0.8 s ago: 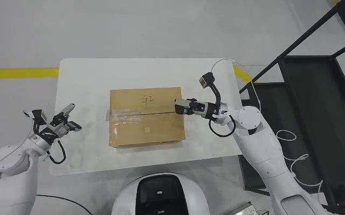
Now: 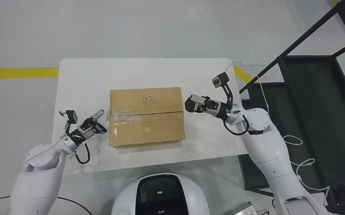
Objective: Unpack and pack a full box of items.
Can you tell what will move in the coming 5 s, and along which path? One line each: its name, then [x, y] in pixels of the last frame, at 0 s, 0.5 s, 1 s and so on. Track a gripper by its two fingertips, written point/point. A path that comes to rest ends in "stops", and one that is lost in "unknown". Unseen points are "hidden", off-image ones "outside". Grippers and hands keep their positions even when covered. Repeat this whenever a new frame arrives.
clear packing tape strip: [123, 116] [123, 116] [121, 114] [127, 112] [133, 110] [140, 110] [145, 112] [147, 115] [148, 116] stops
robot's left gripper: [106, 125]/[102, 110] [108, 120]/[101, 104] [104, 109]/[102, 106] [115, 106]/[115, 106] [141, 100]/[141, 100] [162, 100]/[162, 100] [172, 99]/[172, 99] [175, 107]/[176, 103] [172, 117]/[176, 101] [149, 108]/[144, 93] [105, 105]/[97, 91]
robot's right gripper: [193, 96]/[185, 102] [196, 98]/[187, 104] [197, 98]/[188, 104] [199, 100]/[189, 106] [214, 99]/[201, 105] [225, 101]/[209, 107] [237, 102]/[220, 108] [236, 103]/[219, 110] [233, 104]/[217, 110] [222, 105]/[205, 111] [189, 110]/[181, 116]

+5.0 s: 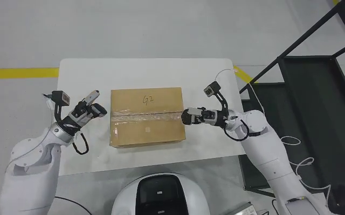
robot's left gripper: [105, 105]/[97, 91] [79, 100]/[63, 82] [61, 99]/[38, 81] [49, 104]/[22, 86] [51, 107]/[24, 90] [59, 107]/[35, 90] [65, 106]/[43, 89] [73, 105]/[53, 89] [80, 106]/[64, 89] [92, 111]/[78, 92] [82, 95]/[58, 73]
robot's right gripper: [189, 110]/[181, 116] [146, 108]/[152, 116] [118, 104]/[128, 116] [105, 103]/[119, 115] [95, 105]/[111, 115] [117, 100]/[128, 112] [128, 102]/[137, 112] [139, 105]/[147, 117] [156, 105]/[165, 116] [192, 92]/[194, 107] [232, 85]/[224, 95]

